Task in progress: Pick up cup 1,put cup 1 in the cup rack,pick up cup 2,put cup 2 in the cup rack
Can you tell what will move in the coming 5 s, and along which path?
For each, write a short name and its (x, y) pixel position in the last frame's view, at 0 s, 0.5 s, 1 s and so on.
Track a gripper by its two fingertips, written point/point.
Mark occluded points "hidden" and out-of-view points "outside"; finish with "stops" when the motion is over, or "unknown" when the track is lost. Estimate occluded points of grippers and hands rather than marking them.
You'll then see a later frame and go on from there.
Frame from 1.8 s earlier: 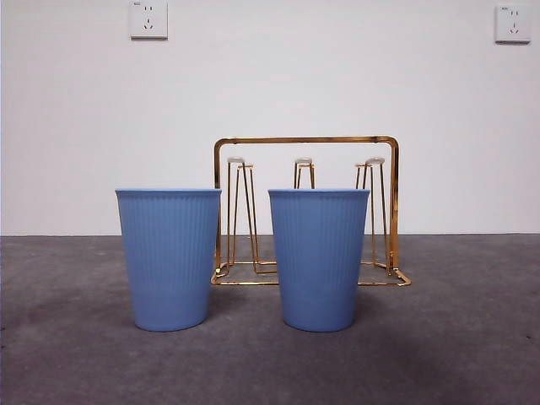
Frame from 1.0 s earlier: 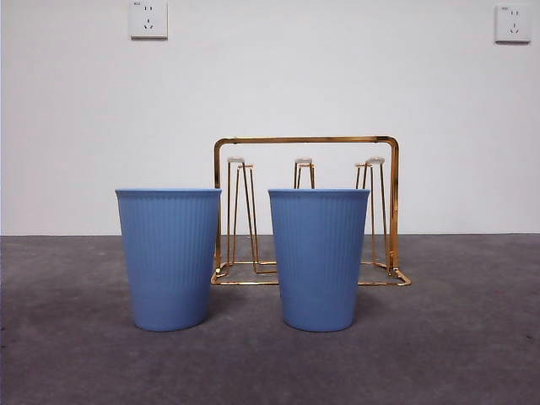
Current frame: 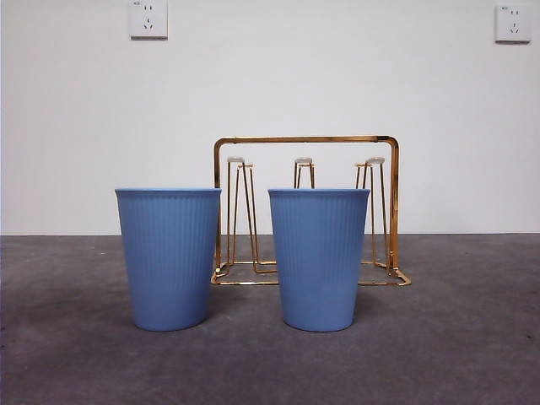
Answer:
blue ribbed cup: (319, 256) (319, 256) (319, 256) (329, 175) hidden hidden hidden hidden hidden hidden hidden
right gripper: outside (321, 166)/(390, 186) (331, 212)/(366, 223) (359, 159)/(370, 164) outside outside outside outside outside outside outside

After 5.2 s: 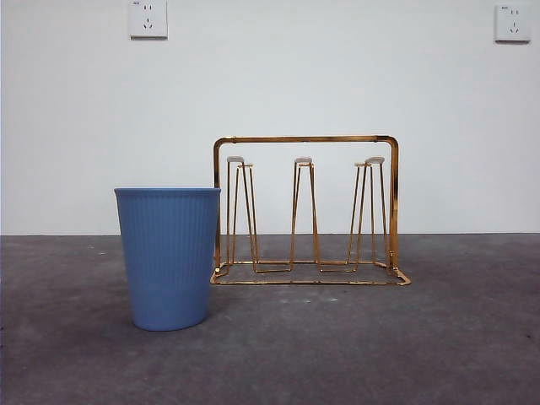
blue ribbed cup: hidden hidden hidden (364, 7) (378, 72) (381, 120) (382, 163) (386, 196) (388, 206) stops
left gripper: outside outside outside outside (343, 56)/(400, 42) (347, 103)/(403, 94) (349, 143)/(406, 138) (353, 172)/(410, 169) (354, 192)/(414, 190) (353, 240)/(431, 243) (359, 238)/(448, 236)

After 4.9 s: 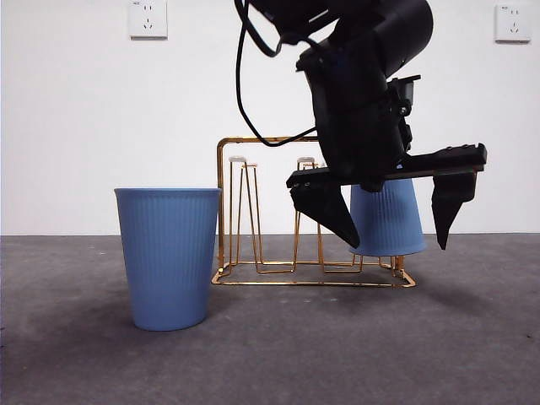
blue ribbed cup: (169, 256) (169, 256) (169, 256) (169, 256) (169, 256) (255, 44) hidden hidden hidden hidden hidden
left gripper: (357, 248)/(443, 250) (364, 207)/(465, 196) outside outside outside outside outside outside outside outside outside
right gripper: outside outside outside (189, 158)/(256, 187) (187, 230)/(229, 246) (285, 37)/(292, 41) outside outside outside outside outside

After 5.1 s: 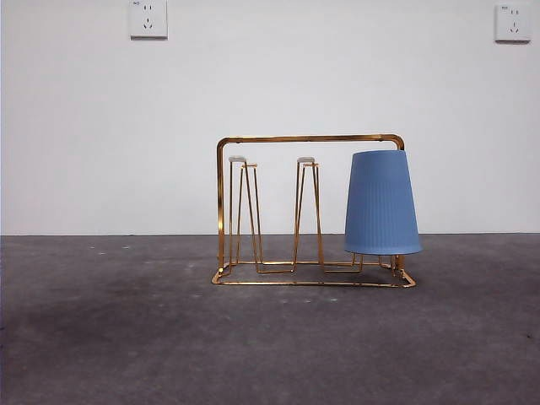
blue ribbed cup: hidden hidden hidden hidden hidden (210, 30) (225, 72) (234, 111) (235, 149) (235, 202) (236, 203)
left gripper: outside outside outside outside outside (180, 12)/(242, 7) (196, 57)/(258, 57) (208, 97)/(267, 98) (209, 133)/(267, 137) (210, 186)/(268, 192) (203, 218)/(267, 223)

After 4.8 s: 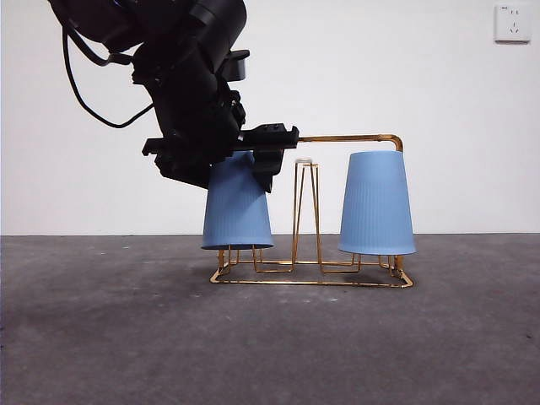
left gripper: (210, 187)/(269, 192) (190, 267)/(264, 272) (162, 226)/(246, 230) outside outside outside outside outside outside outside outside

